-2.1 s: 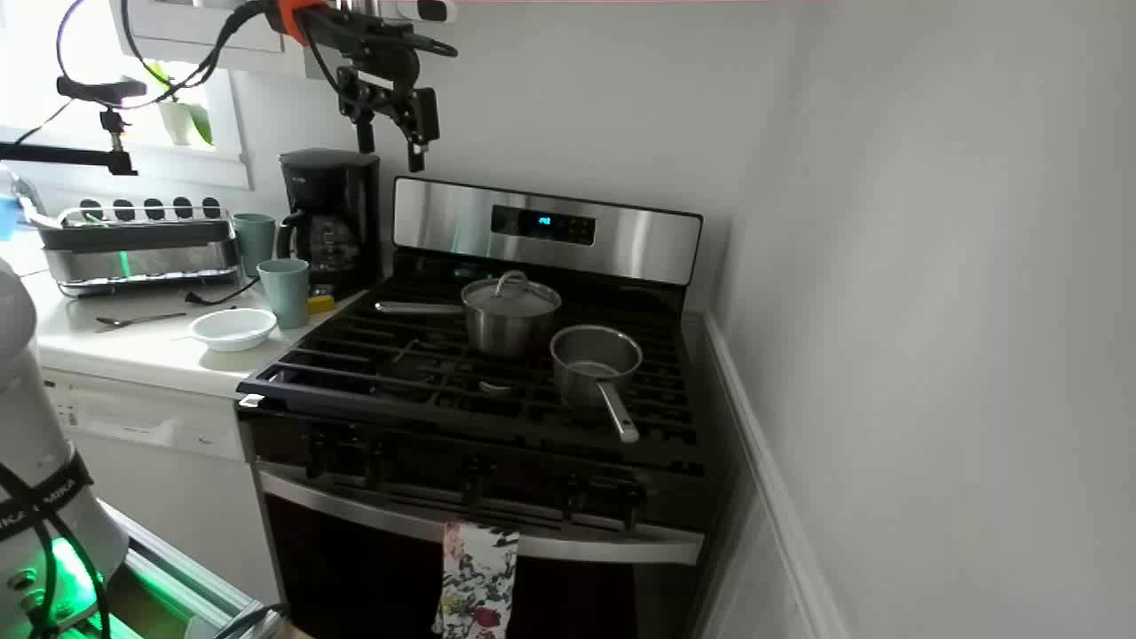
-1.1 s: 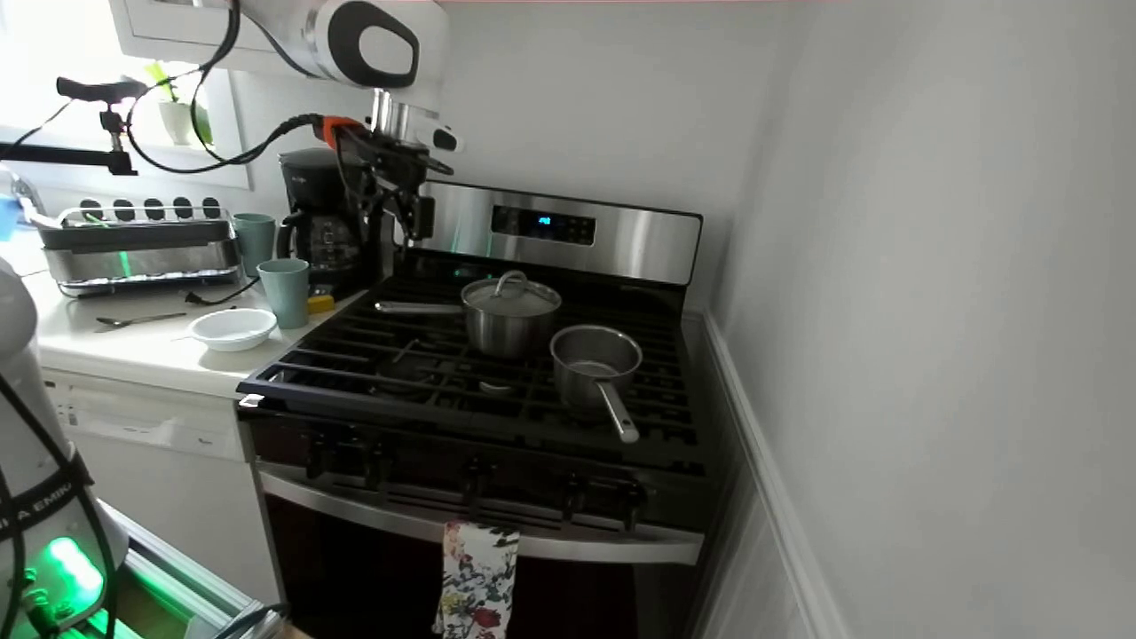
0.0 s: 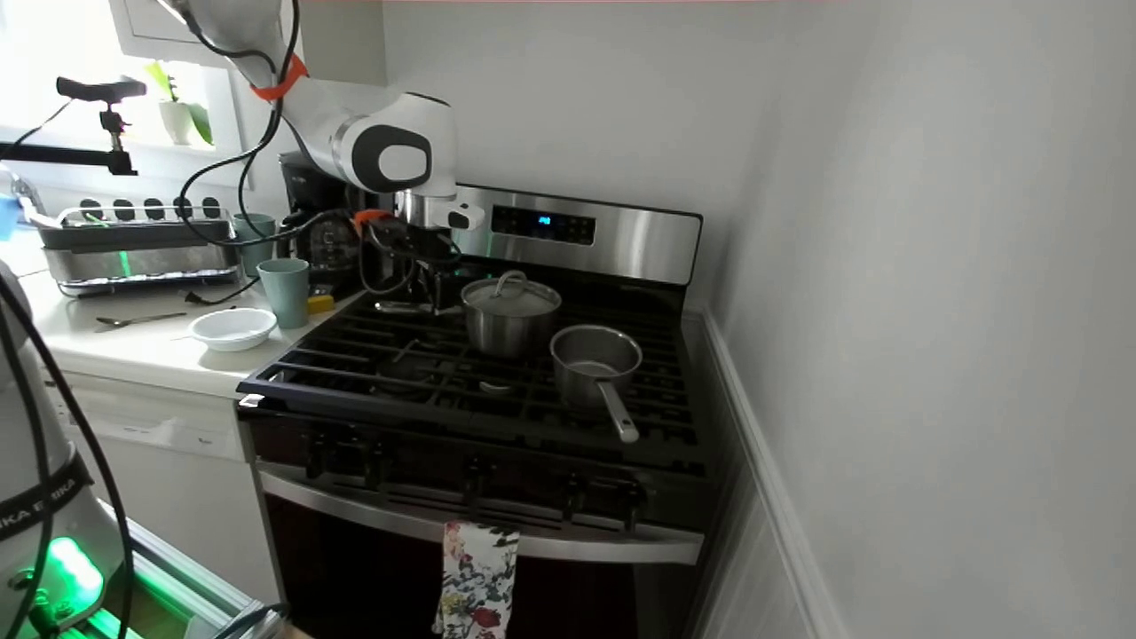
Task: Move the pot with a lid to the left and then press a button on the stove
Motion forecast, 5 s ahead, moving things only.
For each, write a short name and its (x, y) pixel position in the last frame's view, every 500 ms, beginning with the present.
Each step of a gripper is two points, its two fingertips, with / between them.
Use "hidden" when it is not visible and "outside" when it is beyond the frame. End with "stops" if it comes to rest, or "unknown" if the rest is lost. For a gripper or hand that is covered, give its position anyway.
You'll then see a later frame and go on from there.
steel pot with lid: (504, 314) (504, 314) (501, 311) (481, 301) (462, 295) (446, 290) (438, 289) (432, 288) stops
gripper: (439, 326)/(420, 309) (438, 325)/(430, 318) (437, 324)/(430, 318) (426, 316)/(417, 310) (416, 306)/(405, 301) (406, 303)/(394, 297) (398, 302)/(385, 297) (397, 306)/(384, 302) (403, 309)/(376, 300) (433, 275)/(393, 262) (470, 230)/(435, 207)

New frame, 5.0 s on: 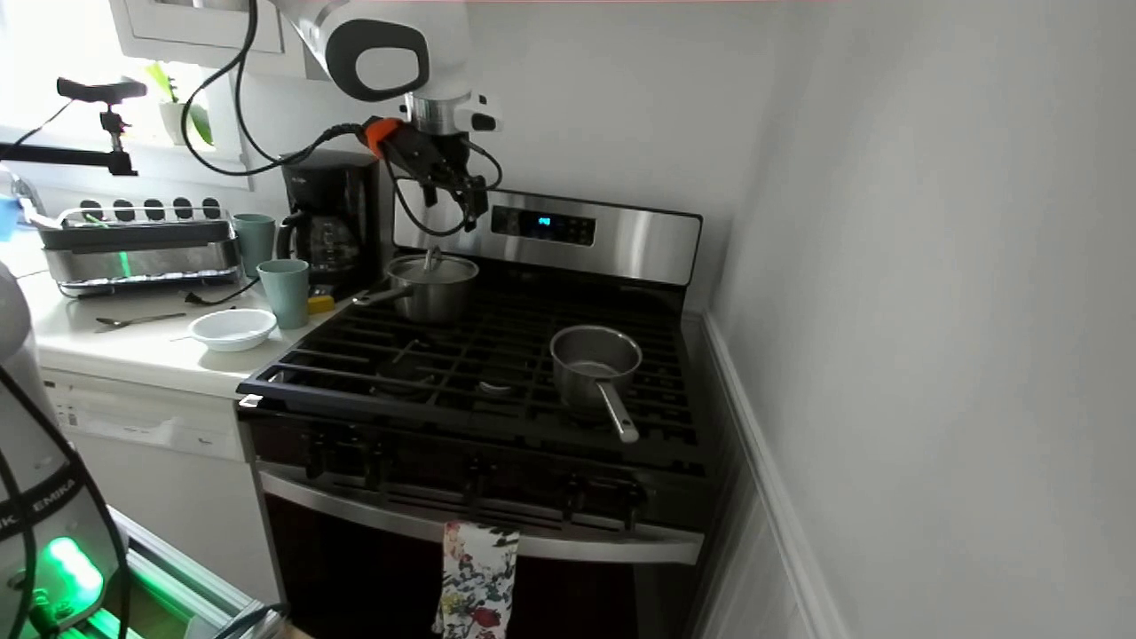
gripper: (470, 230)/(435, 207) (474, 229)/(444, 201) (495, 237)/(476, 199) (513, 235)/(503, 196) (519, 244)/(515, 216) (522, 238)/(522, 232) (531, 237)/(531, 237) stops

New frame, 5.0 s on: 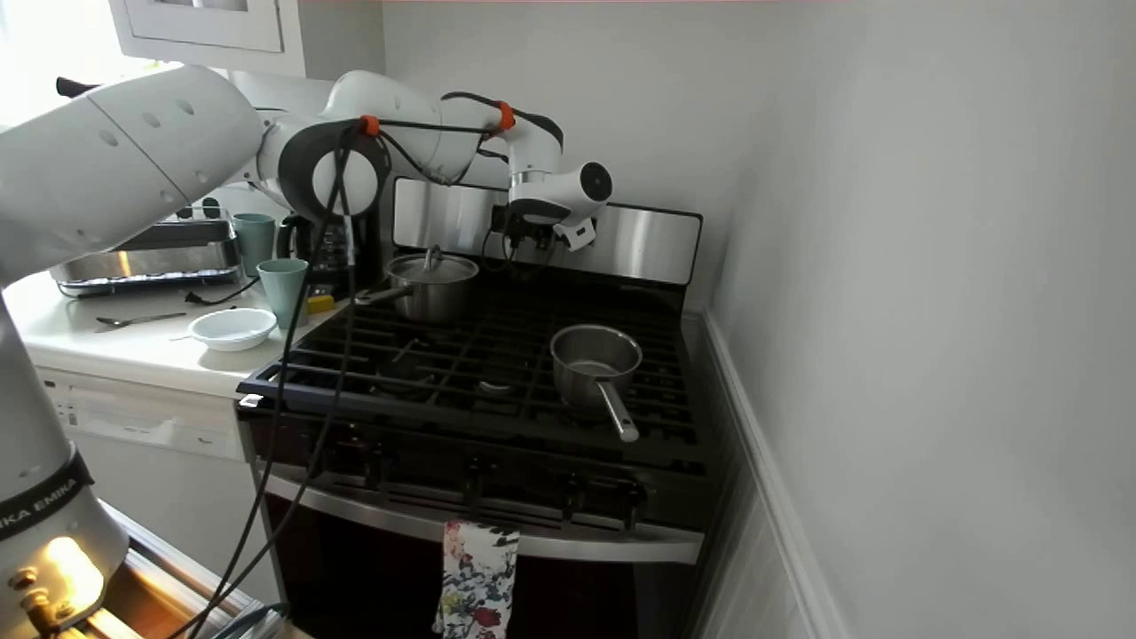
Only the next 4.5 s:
gripper: (533, 235)/(533, 235) (533, 235)/(533, 235) (533, 241)/(533, 240) (543, 242)/(543, 242) (551, 226)/(551, 226) (554, 228)/(551, 217) (548, 231)/(538, 202) (537, 227)/(518, 194) (523, 219)/(499, 187) (512, 210)/(484, 178)

